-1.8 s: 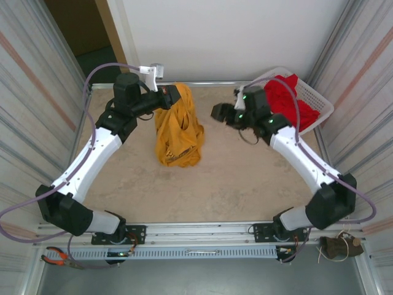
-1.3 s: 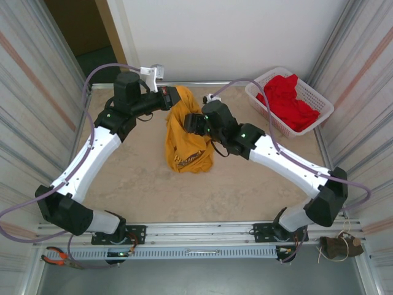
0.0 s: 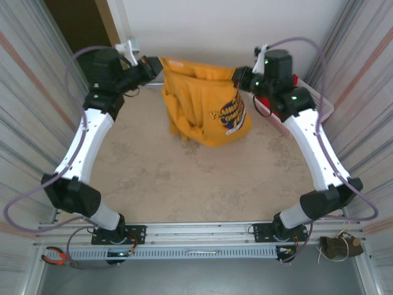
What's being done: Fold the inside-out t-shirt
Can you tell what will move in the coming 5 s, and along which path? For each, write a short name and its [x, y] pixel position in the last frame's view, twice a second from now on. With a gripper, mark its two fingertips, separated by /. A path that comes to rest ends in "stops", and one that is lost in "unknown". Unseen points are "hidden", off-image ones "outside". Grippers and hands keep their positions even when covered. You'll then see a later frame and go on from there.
orange printed t-shirt: [205, 102] [204, 93] [204, 84] [196, 81] [190, 95] [181, 136] [190, 151] [196, 161] [196, 161] [197, 161] [201, 163]
robot's left gripper: [163, 61]/[163, 61] [145, 7]/[145, 7] outside outside [144, 109]/[144, 109] [136, 67]/[136, 66] [204, 106]/[205, 105] [191, 111]/[201, 109] [180, 133]/[193, 134] [189, 131]/[190, 131] [197, 124]/[198, 124]
robot's right gripper: [234, 73]/[235, 74] [244, 40]/[244, 40] [241, 24]/[241, 24] [252, 18]/[252, 18] [208, 140]/[208, 140] [197, 120]/[197, 120] [233, 160]/[233, 160] [245, 152]/[256, 159] [212, 137]/[225, 140] [206, 137]/[218, 139] [201, 135]/[214, 135]

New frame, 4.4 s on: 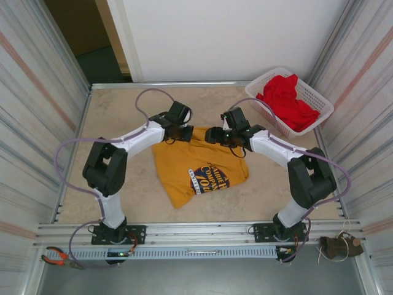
orange printed t-shirt: [196, 161] [201, 163] [201, 163] [200, 164] [200, 164] [200, 164] [200, 163] [200, 162] [199, 159] [201, 154] [202, 154]
robot's left gripper: [187, 135]/[188, 135] [196, 123]/[197, 123] [196, 126]/[196, 126] [186, 126]/[186, 126] [172, 131]/[180, 131] [198, 136]/[203, 136] [204, 129]/[205, 129] [202, 123]/[202, 122] [204, 114]/[204, 114] [204, 108]/[207, 106] [186, 116]/[195, 115]
robot's right gripper: [207, 137]/[220, 140] [203, 135]/[215, 135] [204, 133]/[204, 133] [205, 138]/[206, 137] [209, 134]/[209, 134] [208, 133]/[209, 133] [209, 135]/[209, 135] [214, 128]/[221, 130] [210, 129]/[223, 128] [212, 117]/[213, 117] [216, 121]/[217, 121]

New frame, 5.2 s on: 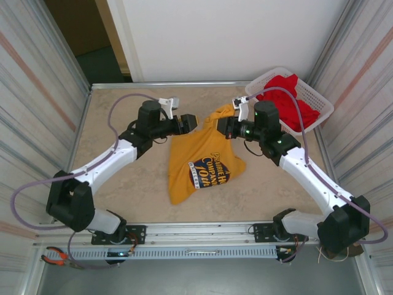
orange printed t-shirt: [203, 155] [203, 156] [204, 156] [202, 158] [201, 162] stops
robot's left gripper: [189, 122]/[198, 121] [202, 123]/[210, 122] [205, 118]/[205, 117] [196, 117]/[196, 117] [197, 125]/[198, 125] [195, 126]/[195, 127] [180, 132]/[185, 132] [187, 123]/[196, 130] [196, 128]/[205, 136] [199, 124]/[199, 124] [197, 123]/[197, 124]
robot's right gripper: [215, 122]/[215, 122] [213, 124]/[213, 123] [218, 134]/[218, 134] [227, 139]/[237, 140] [213, 123]/[228, 123] [213, 128]/[213, 128] [212, 124]/[212, 123] [211, 125]/[211, 125] [211, 125]/[211, 125] [216, 125]/[216, 125] [220, 124]/[227, 125]

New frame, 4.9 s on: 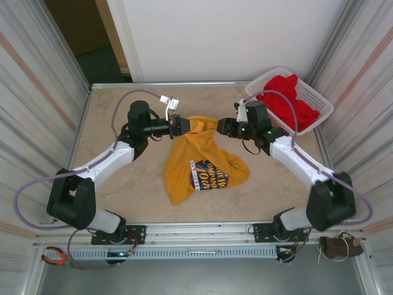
robot's left gripper: [197, 124]/[197, 124] [196, 122]/[196, 122] [196, 121]/[196, 122] [192, 120]/[195, 123] [189, 125]/[196, 131] [205, 127]/[214, 134] [203, 119]/[203, 119] [201, 122]/[201, 122] [201, 125]/[201, 125] [194, 127]/[194, 127] [185, 124]/[189, 124]
robot's right gripper: [218, 126]/[225, 127] [205, 125]/[212, 125] [198, 126]/[202, 127] [203, 114]/[203, 114] [209, 106]/[209, 106] [204, 109]/[204, 109] [206, 107]/[211, 108] [212, 122]/[223, 123] [205, 124]/[218, 125] [217, 116]/[217, 116] [215, 118]/[216, 118]

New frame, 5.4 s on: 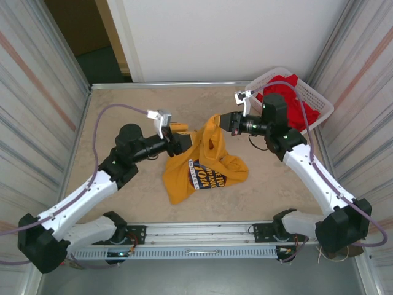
robot's left gripper: [187, 127]/[195, 134] [201, 132]/[210, 138] [195, 124]/[196, 124] [197, 126]/[197, 126] [197, 128]/[197, 128] [186, 123]/[186, 123] [187, 132]/[192, 132] [186, 123]/[188, 125] [203, 129]/[205, 131] [207, 126]/[207, 126] [204, 109]/[204, 109]
robot's right gripper: [215, 119]/[215, 119] [211, 120]/[211, 120] [216, 123]/[223, 124] [210, 132]/[222, 133] [213, 132]/[213, 132] [211, 126]/[211, 126] [205, 120]/[205, 120] [207, 118]/[207, 118] [208, 118]/[208, 118] [208, 119]/[208, 119] [206, 139]/[216, 138]

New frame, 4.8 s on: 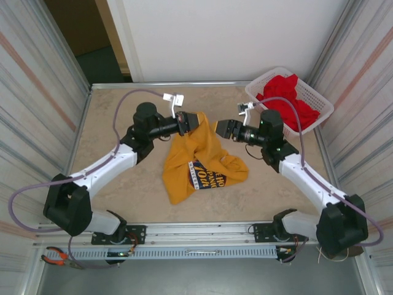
orange printed t-shirt: [200, 160] [201, 158] [203, 155] [199, 155] [199, 155] [198, 155] [198, 154] [199, 155] [198, 152] [201, 146] [191, 139]
robot's left gripper: [204, 118]/[204, 118] [202, 113]/[202, 113] [191, 109]/[191, 109] [192, 103]/[192, 103] [194, 104]/[194, 104] [173, 104]/[175, 100] [170, 121]/[175, 123] [187, 127]/[196, 133] [182, 112]/[183, 112] [190, 92]/[190, 92] [186, 84]/[186, 84]
robot's right gripper: [212, 125]/[219, 126] [208, 140]/[209, 140] [222, 126]/[223, 126] [211, 132]/[221, 131] [192, 129]/[197, 128] [195, 125]/[195, 125] [199, 122]/[199, 122] [199, 121]/[200, 121] [205, 122]/[213, 120] [210, 124]/[220, 122] [195, 131]/[195, 131]

